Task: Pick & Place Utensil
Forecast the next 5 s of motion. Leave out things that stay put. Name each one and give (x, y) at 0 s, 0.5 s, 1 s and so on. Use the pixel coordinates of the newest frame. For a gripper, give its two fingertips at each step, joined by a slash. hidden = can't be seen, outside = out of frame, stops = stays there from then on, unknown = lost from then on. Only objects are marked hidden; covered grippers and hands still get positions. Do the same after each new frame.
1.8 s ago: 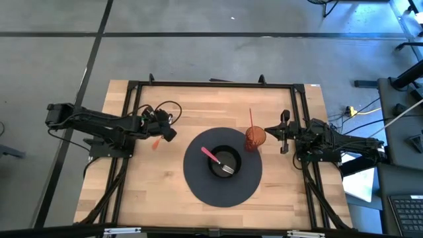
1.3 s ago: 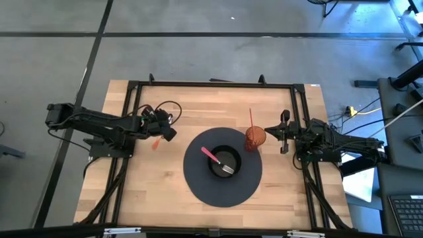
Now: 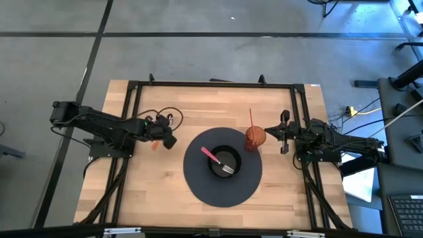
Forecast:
robot's left gripper: (168, 130)/(168, 130) (163, 127)/(163, 128) (162, 131)/(163, 132) (163, 130)/(167, 137) (160, 127)/(166, 134) (162, 128)/(168, 134) (164, 131)/(166, 134) (165, 126)/(165, 126) (174, 125)/(174, 125) (175, 127)/(176, 127) (185, 134)/(185, 134)

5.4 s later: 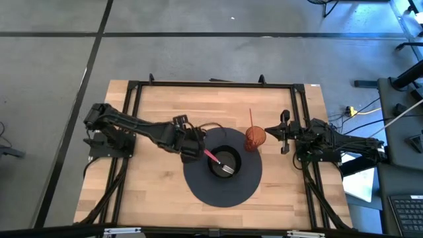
orange-handled spoon: hidden hidden hidden hidden hidden (221, 136) (226, 143) (226, 148) (225, 150) stops
robot's left gripper: (192, 135)/(192, 135) (190, 148)/(190, 148) (193, 164)/(193, 165) (209, 168)/(209, 168) (214, 141)/(214, 141) (224, 137)/(224, 137) (228, 145)/(227, 145) (226, 151)/(226, 151) stops

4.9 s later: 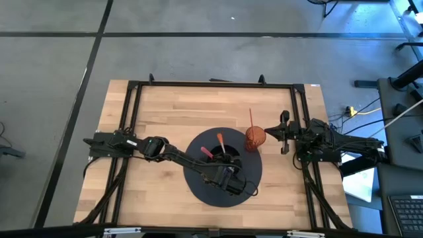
robot's left gripper: (225, 153)/(224, 153) (222, 145)/(221, 145) (205, 143)/(205, 143) (184, 124)/(184, 124) (169, 129)/(169, 129) (166, 132)/(166, 132) stops

